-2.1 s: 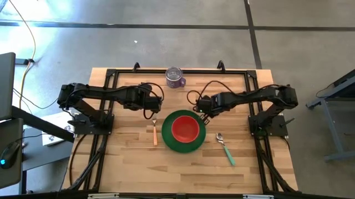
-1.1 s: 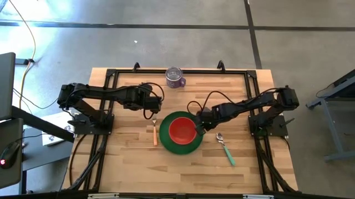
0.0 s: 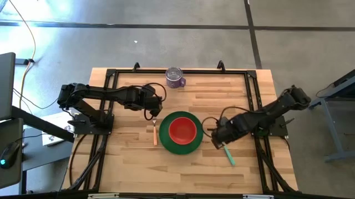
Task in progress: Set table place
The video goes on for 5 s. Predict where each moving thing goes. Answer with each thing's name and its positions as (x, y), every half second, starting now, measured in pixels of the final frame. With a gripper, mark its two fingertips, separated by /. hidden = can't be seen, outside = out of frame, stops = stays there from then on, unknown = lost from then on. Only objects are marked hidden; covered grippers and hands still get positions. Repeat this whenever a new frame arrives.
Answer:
spoon with teal handle: (225, 149) (225, 149) (225, 149) (225, 149) (225, 149) (218, 140) (206, 127) (196, 129) (189, 134) (193, 133) (204, 131)
robot's right gripper: (225, 139)/(225, 139) (228, 153)/(230, 152) (225, 156)/(230, 154) (224, 154)/(228, 152) (226, 151)/(229, 151) (224, 151)/(225, 151) (212, 128)/(212, 128) (197, 133)/(197, 132) (194, 136)/(194, 135) (194, 135)/(194, 134) (196, 129)/(196, 129)

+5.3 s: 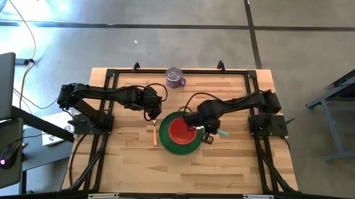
spoon with teal handle: (211, 130) (204, 131) (197, 132) (193, 134) (193, 134) (193, 134) (192, 132) stops
robot's left gripper: (147, 100)/(150, 103) (148, 100)/(151, 104) (148, 100)/(151, 104) (148, 100)/(151, 104) (148, 100)/(151, 104) (148, 100)/(151, 104) (148, 100)/(151, 104) (147, 99)/(151, 103) (142, 101)/(142, 102) (145, 110)/(145, 110) (145, 110)/(145, 110)
robot's right gripper: (213, 131)/(213, 131) (205, 133)/(205, 132) (199, 135)/(199, 135) (197, 136)/(197, 136) (196, 137)/(197, 135) (196, 136)/(197, 134) (192, 128)/(193, 126) (191, 125)/(192, 123) (212, 99)/(212, 99) (232, 102)/(232, 102) (221, 104)/(221, 104)

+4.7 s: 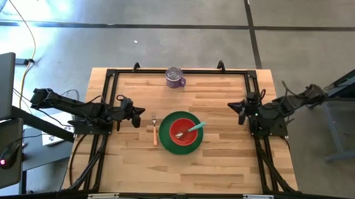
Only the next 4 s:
robot's left gripper: (145, 110)/(145, 110) (145, 109)/(145, 109) (139, 106)/(139, 106) (139, 111)/(139, 111) stops
robot's right gripper: (228, 104)/(228, 104) (219, 102)/(219, 102) (227, 101)/(227, 101) (226, 105)/(226, 105) stops

